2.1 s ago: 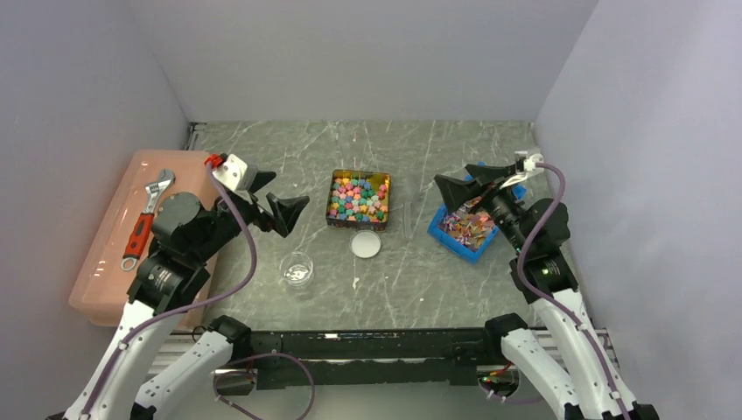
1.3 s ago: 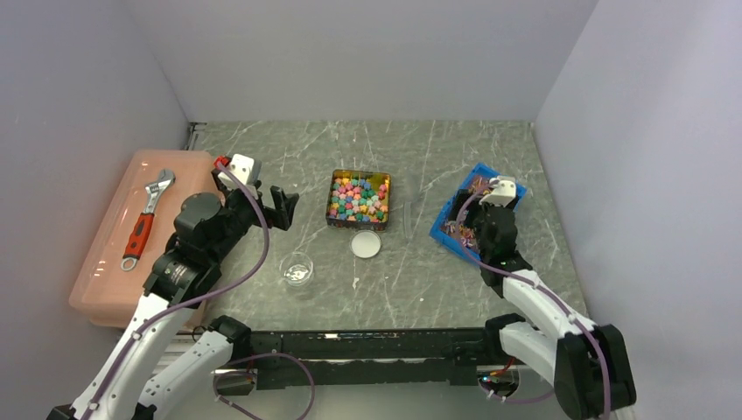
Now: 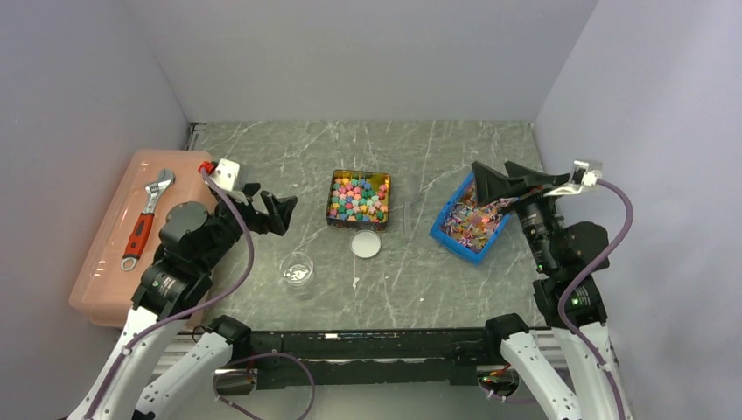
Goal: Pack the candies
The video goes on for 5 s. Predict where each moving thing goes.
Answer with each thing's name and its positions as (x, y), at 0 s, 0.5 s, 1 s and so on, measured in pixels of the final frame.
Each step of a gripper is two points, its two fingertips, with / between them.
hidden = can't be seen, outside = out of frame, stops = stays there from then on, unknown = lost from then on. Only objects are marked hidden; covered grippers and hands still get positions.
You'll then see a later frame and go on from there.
robot's left gripper: (261, 184)/(297, 197) (269, 179)/(303, 193) (265, 186)/(301, 196) (255, 196)/(293, 201) (252, 218)/(289, 221) (252, 235)/(288, 237) stops
robot's right gripper: (475, 160)/(506, 160) (447, 168)/(478, 163) (390, 180)/(425, 171) (363, 189)/(398, 178) (335, 188)/(354, 183) (321, 191)/(336, 188) (321, 193)/(333, 192) (326, 199)/(331, 198) (326, 200)/(326, 200) (329, 212)/(329, 212) (326, 223)/(331, 222)

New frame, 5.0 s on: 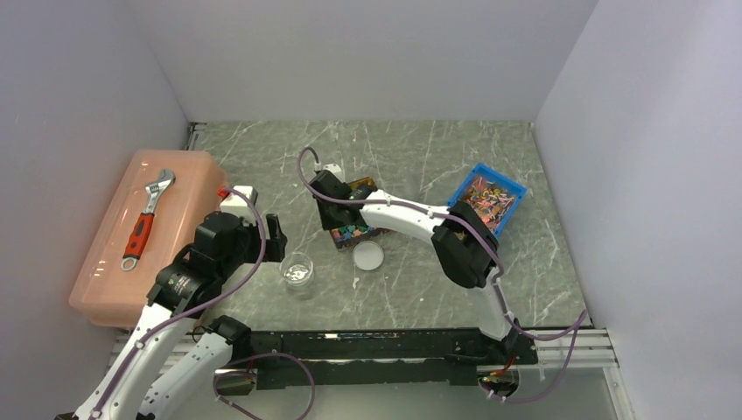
robot's left gripper: (250, 236)/(286, 238) (255, 237)/(290, 239) (261, 227)/(296, 231) (264, 226)/(297, 230) (263, 227)/(296, 231) (263, 227)/(296, 230) (262, 227)/(295, 230) (268, 221)/(300, 227) (282, 211)/(309, 226) (302, 224)/(318, 246) (312, 240)/(319, 262)
robot's right gripper: (326, 223)/(330, 222) (338, 195)/(350, 193) (388, 202)/(403, 201) (400, 207)/(416, 207) (400, 218)/(416, 217) (404, 223)/(411, 223) (407, 224)/(413, 224) (405, 223)/(412, 222) (393, 262)/(397, 259) (389, 297)/(390, 293) (385, 309)/(384, 304)

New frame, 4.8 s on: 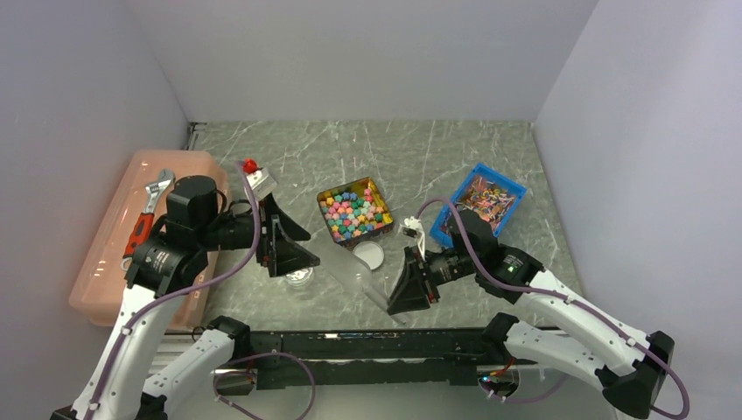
clear plastic scoop: (351, 274) (349, 276) (347, 278) (345, 277) (344, 269) (341, 255) stops
robot's left gripper: (310, 236)/(319, 259) (314, 244)/(319, 263) (316, 249)/(318, 257) (318, 250)/(318, 250) (316, 248)/(316, 248) (312, 240)/(312, 240) (305, 237)/(305, 237) (307, 242)/(307, 242) stops
robot's right gripper: (388, 309)/(387, 304) (379, 306)/(378, 301) (377, 308)/(376, 303) (376, 306)/(375, 301) (379, 302)/(381, 282) (376, 280)/(386, 256) (370, 275)/(381, 246) (357, 270)/(366, 239) (343, 270)/(348, 246) (344, 275)/(348, 254) (346, 272)/(350, 256)

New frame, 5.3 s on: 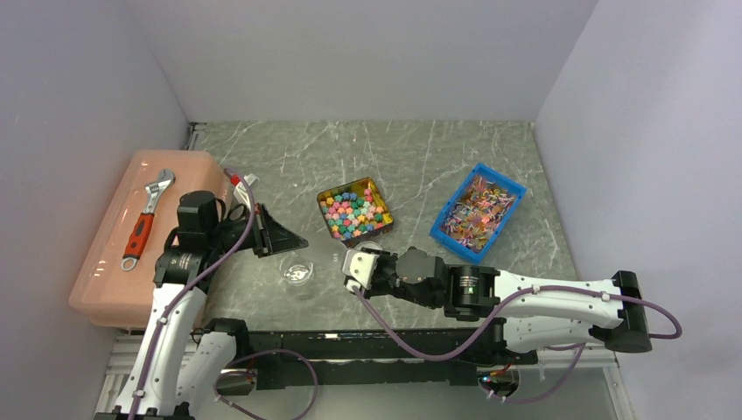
clear plastic scoop: (339, 254) (337, 253) (337, 253) (339, 250) (341, 247) (348, 229) (352, 212) (359, 208) (379, 207) (387, 208) (389, 209)
robot's left gripper: (307, 242)/(307, 242) (306, 241)/(306, 241) (305, 241)/(305, 241) (304, 245)/(309, 242) (293, 238)/(308, 235) (283, 237)/(305, 231) (277, 222)/(301, 214) (298, 217)/(319, 210) (315, 220)/(333, 214) (324, 221)/(336, 217) (329, 224)/(330, 223)
robot's right gripper: (347, 269)/(351, 255) (346, 264)/(349, 253) (345, 263)/(348, 252) (343, 271)/(346, 261) (360, 262)/(363, 252) (380, 228)/(385, 220) (386, 212)/(390, 204) (392, 210)/(395, 202) (405, 218)/(410, 210) (411, 225)/(417, 217) (411, 227)/(417, 219)

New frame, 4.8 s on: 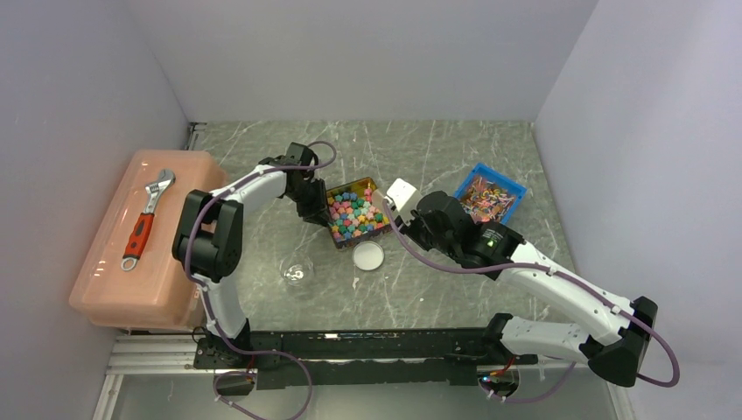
clear plastic scoop: (390, 209) (388, 209) (380, 218) (374, 217) (368, 217) (363, 215) (360, 216) (360, 220) stops
robot's left gripper: (327, 225)/(333, 223) (328, 221)/(328, 221) (326, 221)/(331, 220) (316, 214)/(331, 212) (277, 228)/(301, 224) (264, 244)/(289, 239) (268, 248)/(292, 244) (270, 252)/(294, 247) (275, 252)/(297, 248) (279, 253)/(299, 249) (282, 258)/(301, 252)
robot's right gripper: (412, 226)/(418, 219) (411, 227)/(417, 220) (406, 236)/(411, 228) (401, 233)/(405, 225) (395, 236)/(398, 228) (391, 233)/(394, 225) (381, 231)/(384, 224) (368, 230)/(371, 222) stops

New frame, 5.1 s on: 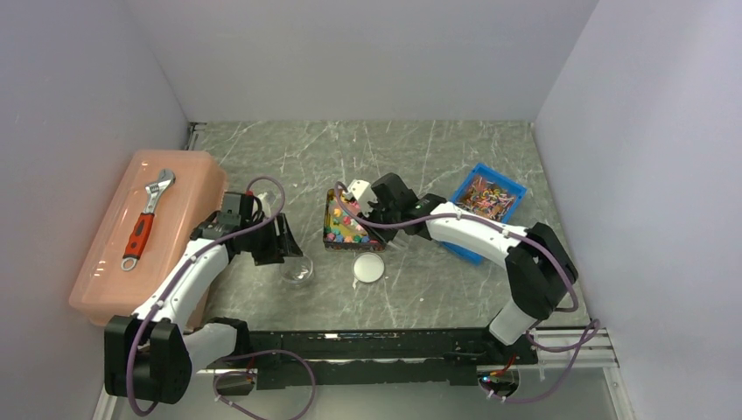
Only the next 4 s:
clear round jar: (297, 271) (297, 271) (297, 271) (298, 271) (305, 270) (321, 269) (342, 263) stops
clear plastic scoop: (364, 224) (359, 217) (358, 216) (360, 215) (364, 216) (370, 219) (375, 243) (385, 270) (381, 277)
robot's left gripper: (284, 260)/(302, 254) (285, 263)/(299, 259) (274, 252)/(290, 248) (277, 263)/(290, 260) (286, 268)/(295, 266) (303, 268)/(309, 268) (325, 264)/(330, 264) (326, 264)/(337, 265) (312, 248)/(329, 250)
robot's right gripper: (372, 236)/(376, 230) (375, 232)/(379, 226) (377, 238)/(381, 231) (376, 236)/(380, 230) (378, 239)/(382, 231) (386, 243)/(390, 235) (395, 265)/(400, 257) (403, 286)/(409, 279) (400, 294)/(405, 287)

